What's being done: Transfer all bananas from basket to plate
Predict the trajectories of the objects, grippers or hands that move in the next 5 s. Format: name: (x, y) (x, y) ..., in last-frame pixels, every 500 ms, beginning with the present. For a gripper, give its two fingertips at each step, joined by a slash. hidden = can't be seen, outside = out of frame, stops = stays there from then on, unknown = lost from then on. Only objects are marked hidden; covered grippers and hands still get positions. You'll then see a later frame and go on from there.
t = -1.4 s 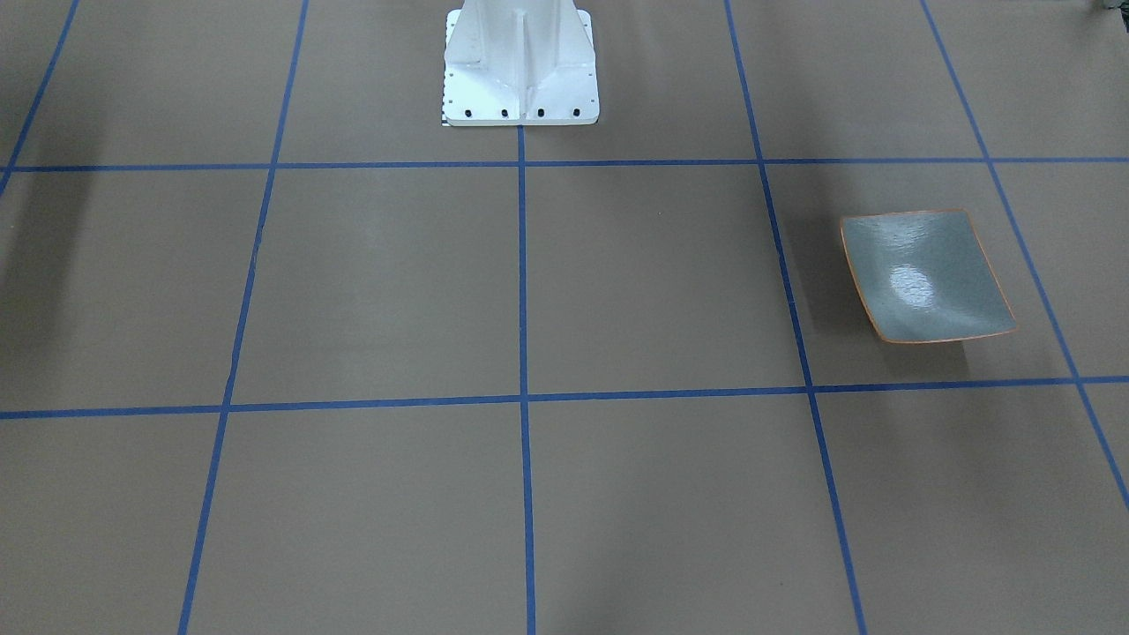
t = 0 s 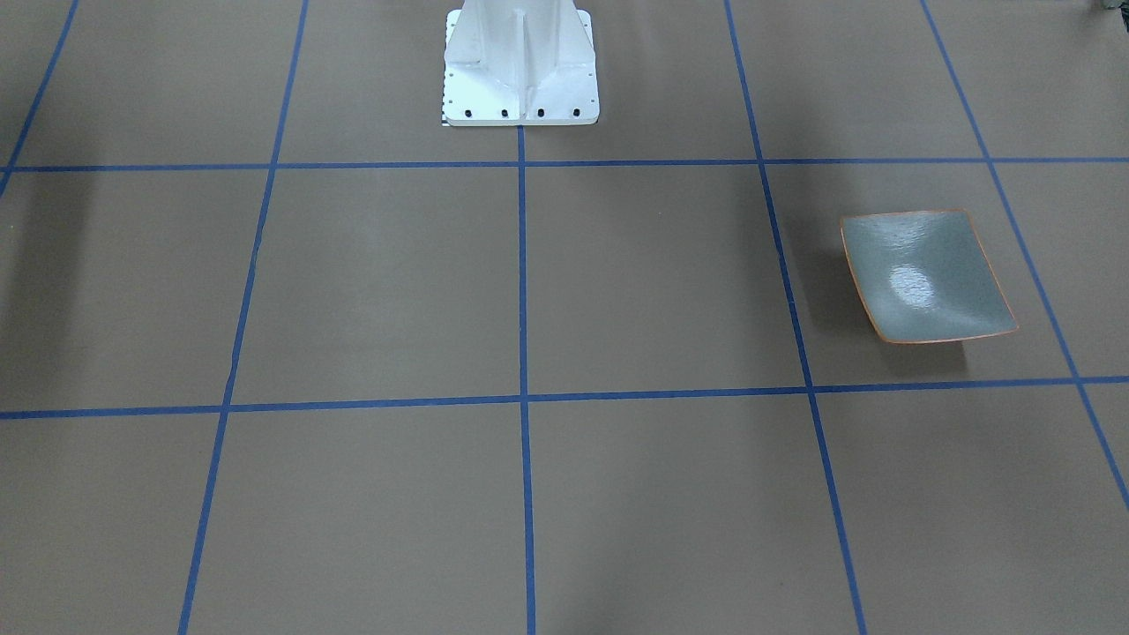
curved yellow banana: hidden hidden hidden hidden hidden hidden hidden hidden hidden (228, 354) (407, 318)
robot's right gripper: outside outside outside outside outside outside outside outside (8, 340)/outside (244, 313)/(210, 332) (428, 280)/(396, 296)

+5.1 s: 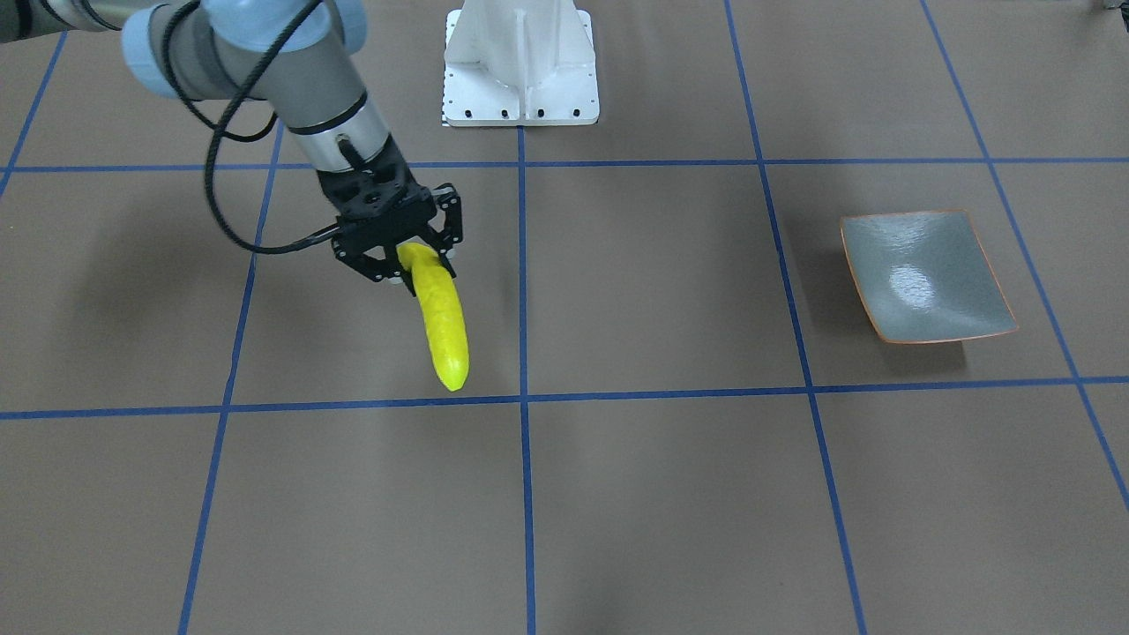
curved yellow banana: (437, 312) (524, 309) (610, 307) (664, 293) (690, 271) (705, 262) (717, 255) (725, 255) (731, 258) (750, 258) (822, 245)
robot's left gripper: outside (1097, 230)/(1052, 213) (977, 271)/(930, 262) (837, 297)/(783, 291) (803, 292)/(747, 285) (774, 283)/(718, 272) (755, 281)/(703, 268) (733, 282)/(710, 276) (740, 283)/(717, 277) (776, 294)/(755, 291) (886, 292)/(868, 288)
robot's right gripper: (452, 275)/(420, 291) (559, 273)/(527, 287) (631, 290)/(600, 302) (669, 265)/(639, 277) (692, 247)/(663, 260) (708, 235)/(678, 249) (720, 229)/(690, 244) (719, 230)/(688, 246) (716, 225)/(663, 254) (646, 222)/(578, 260) (535, 256)/(460, 288)

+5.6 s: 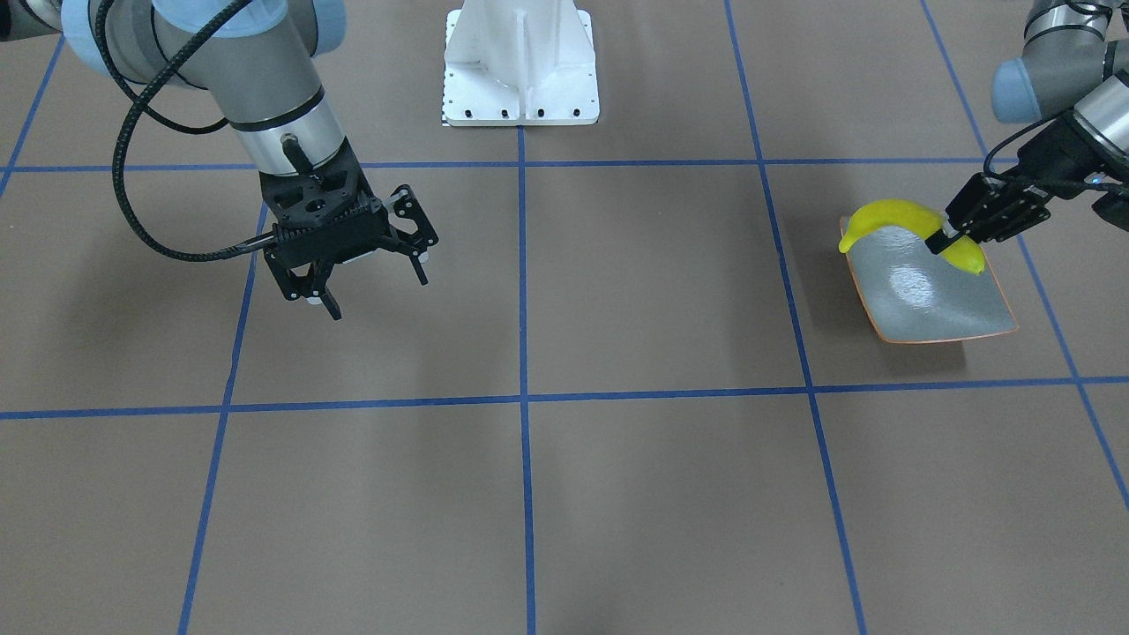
curved yellow banana: (914, 228) (924, 235) (934, 242) (940, 253) (932, 277) (931, 277) stops
robot's left gripper: (946, 256)/(930, 250) (951, 241)/(937, 236) (970, 259)/(958, 257) (977, 269)/(962, 266) (984, 269)/(961, 264) (999, 268)/(971, 260) (1027, 264)/(993, 249) (1054, 290)/(1010, 274) outside/(1086, 288) outside/(1100, 281) outside/(1099, 277)
robot's right gripper: (420, 283)/(341, 315) (386, 290)/(307, 324) (375, 293)/(294, 328) (374, 294)/(293, 329) (373, 295)/(292, 330) (363, 298)/(282, 332) (226, 313)/(139, 352) (9, 302)/outside outside outside outside

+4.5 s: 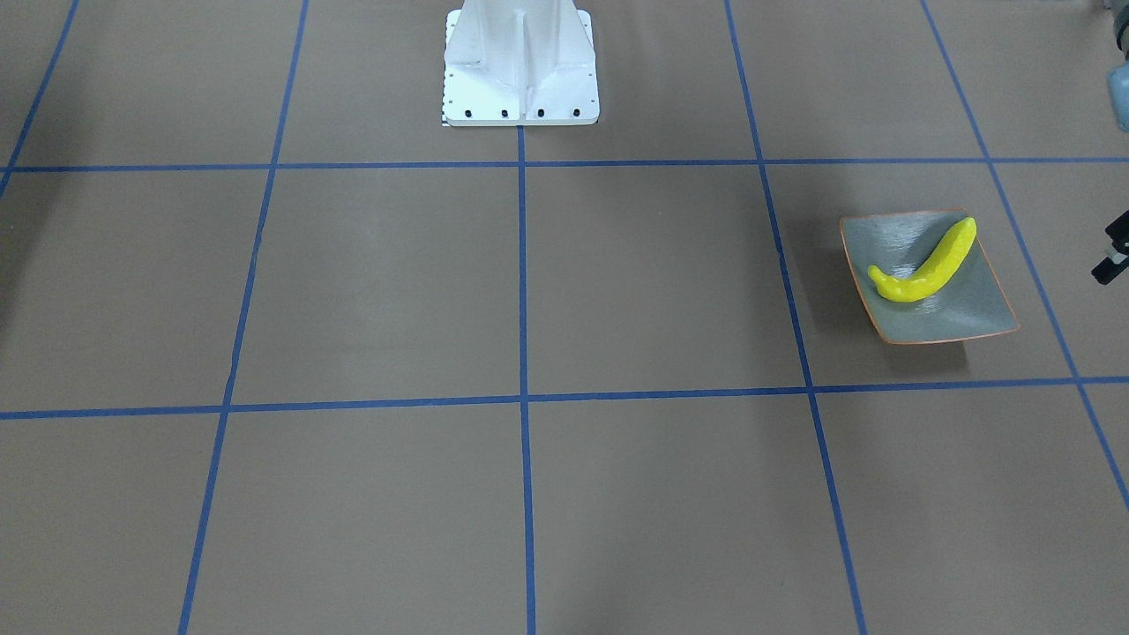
robot's left gripper: outside/(1100, 280) outside/(1099, 277) outside/(1099, 275) outside/(1098, 272) outside/(1097, 269) outside/(1096, 266) outside/(1094, 265) outside/(1092, 261) outside/(1074, 266) (1094, 295)/(1029, 267) (1020, 298)/(966, 275)
robot's right gripper: outside outside outside outside outside outside outside outside outside (192, 373)/(153, 382) (409, 343)/(373, 352)

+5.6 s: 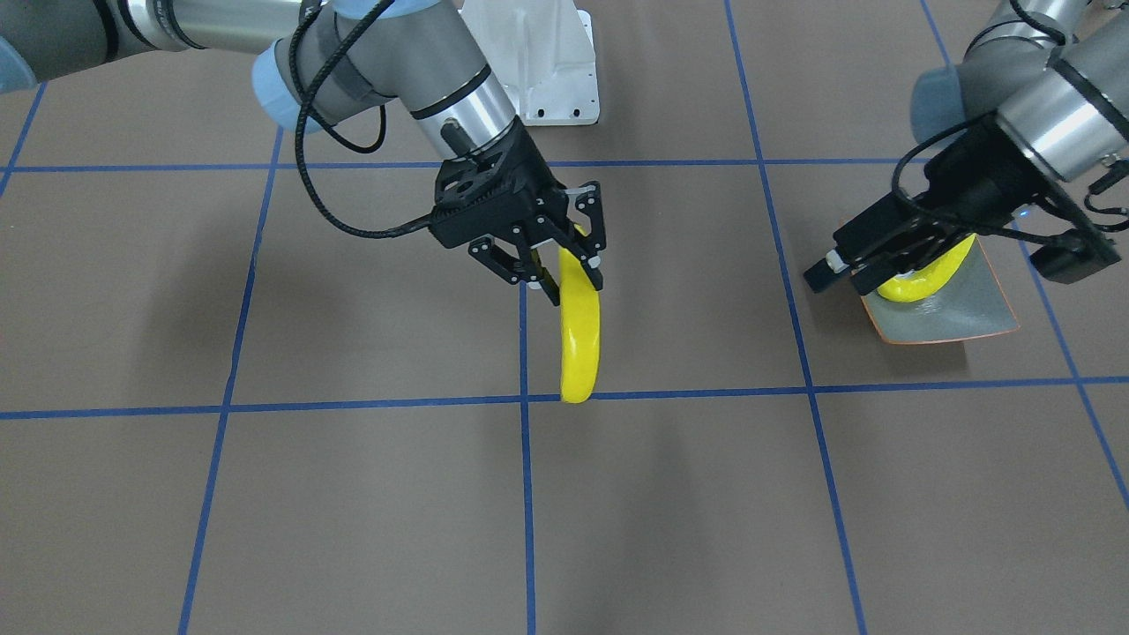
straighter yellow banana: (579, 317) (634, 283) (665, 262) (682, 249) (685, 247) (687, 245) (690, 243) (703, 245) (718, 246) (782, 255) (903, 271)
robot's left gripper: (856, 289)/(812, 284) (798, 294)/(753, 295) (753, 279)/(708, 282) (720, 261)/(674, 264) (714, 259)/(669, 261) (707, 262)/(667, 264) (701, 262)/(664, 264) (690, 262)/(668, 262) (700, 266)/(678, 266) (777, 283)/(757, 283) (907, 284)/(883, 279)
robot's right gripper: (597, 287)/(561, 301) (658, 241)/(623, 260) (686, 209)/(652, 233) (696, 199)/(661, 224) (698, 196)/(664, 222) (701, 193)/(667, 219) (701, 191)/(668, 217) (702, 190)/(661, 221) (675, 184)/(606, 236) (570, 232)/(503, 272) (454, 292)/(381, 320)

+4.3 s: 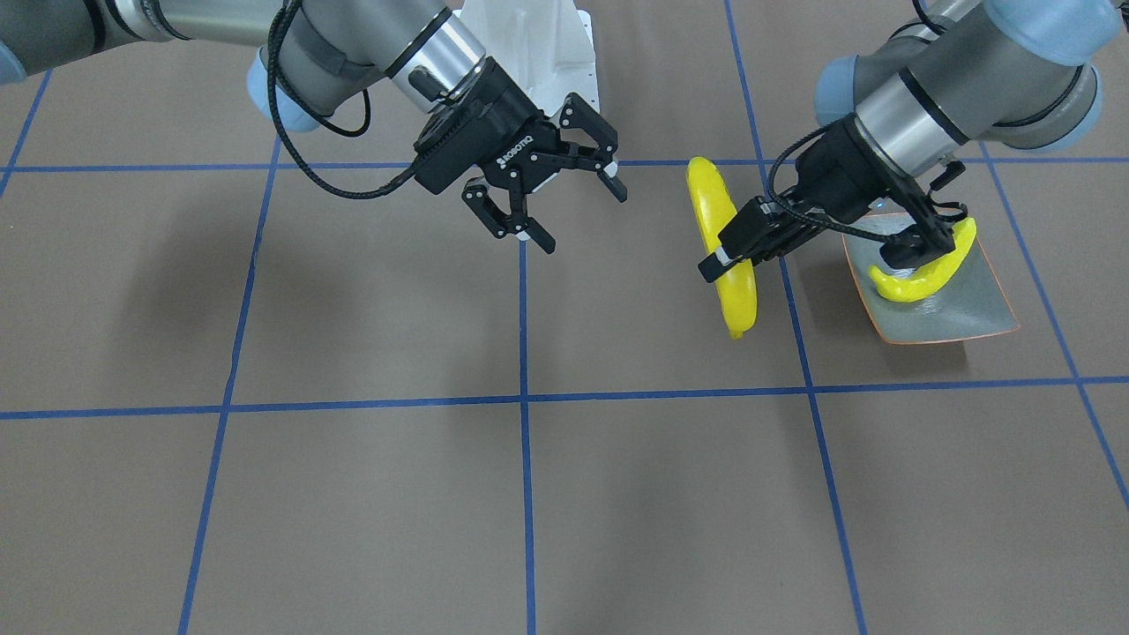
straighter yellow banana: (725, 247) (845, 263) (958, 280) (985, 304) (974, 306) (948, 299) (937, 290) stops
robot's left gripper: (725, 274)/(704, 275) (849, 285)/(827, 282) (960, 291)/(931, 283) (1002, 315)/(970, 304) (970, 311)/(940, 298) (967, 312)/(922, 292) (980, 314)/(918, 286) stops
robot's right gripper: (622, 201)/(556, 248) (511, 265)/(442, 297) (377, 303)/(301, 332) (216, 307)/(133, 344) (142, 306)/(56, 345) (132, 306)/(44, 345) (108, 309)/(20, 346) outside outside outside outside

